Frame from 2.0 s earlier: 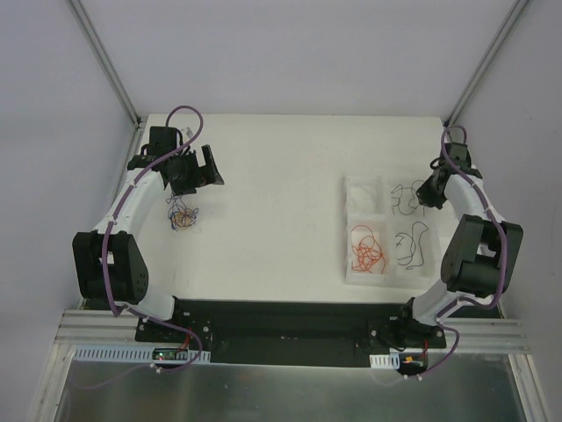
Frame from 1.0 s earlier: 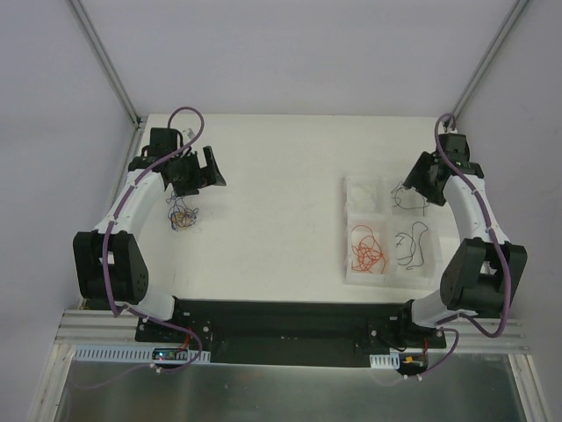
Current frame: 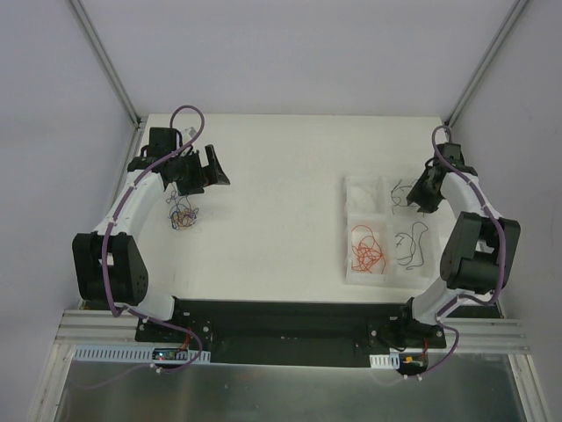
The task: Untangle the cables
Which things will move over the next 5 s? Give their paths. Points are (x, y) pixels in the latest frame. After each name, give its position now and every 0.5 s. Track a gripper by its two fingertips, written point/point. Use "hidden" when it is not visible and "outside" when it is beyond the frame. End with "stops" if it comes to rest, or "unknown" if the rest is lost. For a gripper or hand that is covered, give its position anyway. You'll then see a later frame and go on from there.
long purple cable: (183, 211) (186, 210) (191, 210) (196, 211) (196, 211) (196, 211) (196, 211) (196, 211) (196, 211) (204, 216) (214, 222)
short knotted blue cable: (178, 207) (178, 207) (179, 207) (180, 208) (180, 208) (180, 208) (180, 208) (180, 208) (180, 208) (181, 213) (185, 217)
dark navy cable: (184, 215) (184, 216) (185, 218) (187, 219) (187, 219) (187, 219) (187, 219) (187, 219) (187, 219) (190, 219) (197, 220)
robot's left gripper: (205, 190)/(229, 181) (205, 190)/(229, 181) (205, 190)/(229, 181) (205, 189)/(229, 181) (205, 189)/(229, 181) (205, 189)/(229, 181) (207, 190)/(228, 182) (205, 190)/(229, 183) (206, 190)/(225, 185) (208, 200)/(236, 197) (252, 212)/(253, 212)
robot's right gripper: (410, 204)/(418, 209) (394, 207)/(394, 208) (402, 199)/(412, 206) (397, 183)/(410, 192) (391, 178)/(394, 180) (404, 191)/(404, 191) (412, 194)/(412, 194) (406, 191)/(409, 192) (395, 185)/(412, 195) (314, 212)/(336, 210) (312, 226)/(334, 225)

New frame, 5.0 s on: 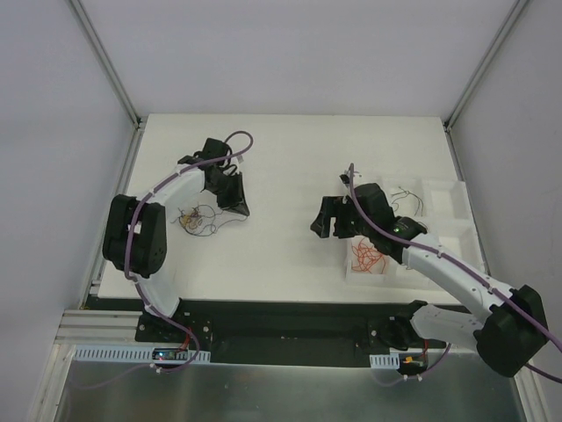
long purple cable: (211, 222) (254, 229) (266, 232) (265, 231) (258, 227) (248, 223) (251, 235) (252, 239) (252, 241) (258, 226) (285, 186)
short knotted blue cable: (182, 217) (217, 226) (227, 229) (226, 229) (220, 229) (213, 236) (215, 243) (216, 244) (216, 244) (212, 242) (204, 239)
dark navy cable: (193, 220) (236, 223) (249, 224) (249, 224) (242, 224) (232, 224) (234, 233) (236, 236) (237, 237) (234, 234) (227, 225)
yellow cable: (190, 221) (236, 226) (250, 228) (250, 227) (242, 226) (232, 228) (236, 237) (238, 239) (238, 240) (235, 236) (227, 228)
thin white cable: (191, 220) (236, 225) (249, 227) (249, 227) (242, 226) (232, 226) (236, 236) (238, 238) (238, 239) (235, 235) (227, 227)
robot's left gripper: (249, 213)/(250, 213) (269, 226)/(287, 222) (252, 223)/(273, 220) (250, 229)/(265, 226) (250, 228)/(251, 228) (232, 223)/(233, 223) (240, 238)/(241, 238) (232, 238)/(253, 234) (234, 236)/(252, 235) (224, 232)/(247, 231) (214, 225)/(233, 217)
robot's right gripper: (312, 226)/(334, 225) (305, 226)/(326, 225) (290, 227)/(311, 225) (284, 228)/(304, 226) (293, 220)/(293, 220) (280, 209)/(294, 203) (263, 208)/(279, 205) (270, 227)/(285, 234) (266, 229)/(274, 236) (273, 228)/(273, 228) (333, 148)/(333, 148)

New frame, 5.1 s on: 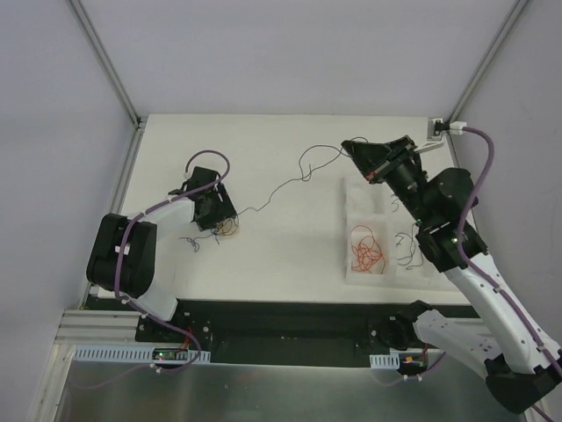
long purple cable: (294, 178) (316, 148) (400, 135) (345, 141) (314, 209) (310, 246) (308, 254) (304, 257) (301, 259) (344, 228) (408, 251)
short knotted blue cable: (204, 238) (205, 237) (216, 233) stops
dark navy cable: (226, 224) (227, 222) (237, 216) (241, 215) stops
yellow cable: (227, 227) (226, 225) (238, 222) (242, 222) stops
thin white cable: (227, 226) (227, 224) (238, 221) (242, 220) stops
robot's left gripper: (214, 225)/(233, 216) (219, 224)/(239, 213) (222, 217)/(240, 203) (216, 178)/(236, 163) (226, 160)/(245, 149) (233, 173)/(250, 162) (235, 176)/(252, 164) stops
robot's right gripper: (344, 142)/(344, 142) (374, 92)/(374, 92) (404, 49)/(404, 49) (383, 72)/(383, 72) (318, 178)/(318, 178) (307, 240)/(308, 240) (303, 242)/(325, 232) (297, 251)/(318, 239) (310, 251)/(310, 251) (373, 214)/(373, 214) (419, 246)/(419, 246)

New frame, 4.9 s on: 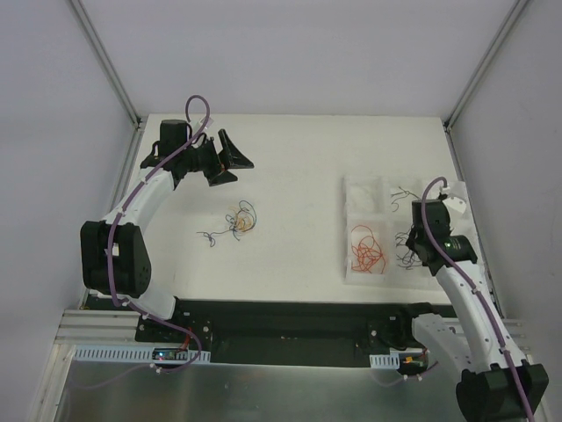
robot's left gripper: (238, 177)/(253, 164) (239, 177)/(253, 164) (240, 177)/(255, 164) (247, 184)/(261, 172) (243, 203)/(256, 190) (235, 204)/(249, 193) (239, 202)/(249, 193) (235, 203)/(251, 186) (221, 204)/(233, 183) (225, 199)/(236, 179) (238, 207)/(249, 186)
robot's right gripper: (421, 242)/(421, 242) (401, 247)/(416, 254) (393, 227)/(419, 236) (321, 225)/(345, 223) (261, 218)/(282, 216) (242, 213)/(257, 213) (250, 206)/(250, 206) (247, 204)/(258, 204) (225, 201)/(238, 199) (229, 215)/(242, 212) (236, 210)/(241, 209)

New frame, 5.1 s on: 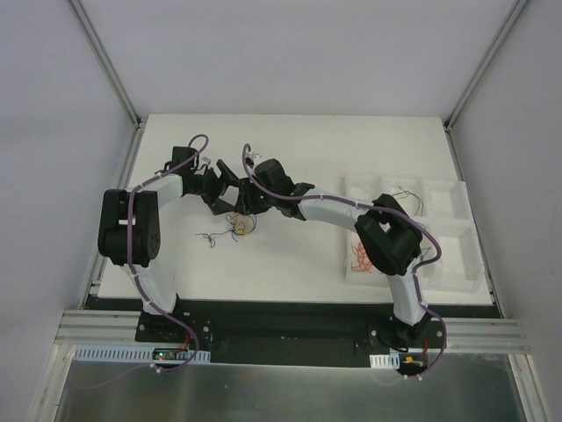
short knotted blue cable: (217, 233) (218, 233) (218, 233) (219, 232) (219, 232) (219, 232) (219, 232) (219, 232) (219, 232) (219, 232) (250, 225)
dark navy cable: (242, 220) (242, 218) (243, 217) (246, 216) (247, 215) (247, 215) (247, 215) (247, 215) (247, 215) (247, 216) (273, 212)
yellow cable: (241, 225) (241, 224) (240, 224) (240, 223) (240, 223) (240, 223) (240, 223) (240, 223) (240, 223) (240, 222) (256, 212)
thin white cable: (241, 223) (241, 223) (241, 222) (241, 222) (241, 222) (241, 222) (241, 222) (241, 222) (241, 222) (241, 222) (255, 211)
robot's right gripper: (235, 210)/(243, 208) (226, 204)/(235, 203) (228, 209)/(233, 207) (259, 139)/(266, 134) (258, 211)/(273, 204) (253, 218)/(264, 214) (267, 207)/(267, 207) (270, 200)/(281, 198) (258, 214)/(270, 210) (252, 210)/(259, 208) (297, 208)/(297, 208)

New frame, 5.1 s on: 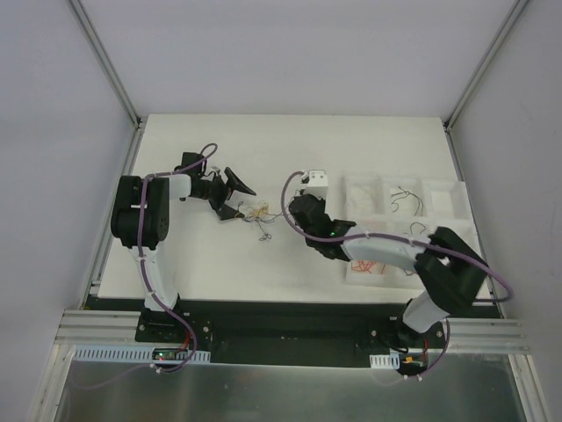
short knotted blue cable: (256, 223) (245, 224) (211, 222) (209, 222) (209, 220) (210, 219) (210, 219) hidden hidden (210, 219) (210, 219)
dark navy cable: (277, 212) (305, 198) (337, 175) (317, 180) (317, 179) (328, 176) (330, 180) (350, 178) (343, 172) (330, 165) (321, 157)
yellow cable: (259, 211) (259, 206) (331, 237) (297, 236) (304, 234) (318, 232) (328, 235) (327, 233) (322, 230) (317, 226) (310, 226)
thin white cable: (257, 209) (263, 205) (327, 228) (294, 227) (300, 226) (316, 221) (326, 224) (324, 218) (322, 215) (320, 212) (313, 208)
robot's left gripper: (244, 214)/(254, 193) (236, 210)/(246, 189) (229, 209)/(237, 187) (224, 190)/(236, 175) (245, 186)/(263, 178) (294, 229)/(312, 243) (323, 209)/(333, 218) (291, 212)/(291, 212) (276, 199)/(294, 209) (317, 208)/(327, 227) (320, 201)/(322, 203)
robot's right gripper: (304, 204)/(304, 204) (340, 191)/(340, 191) (354, 150)/(354, 150) (324, 158)/(324, 158) (330, 155)/(330, 155) (340, 154)/(340, 154) (336, 163)/(336, 163) (356, 156)/(356, 156) (364, 145)/(364, 145) (340, 143)/(340, 143) (328, 136)/(328, 136)

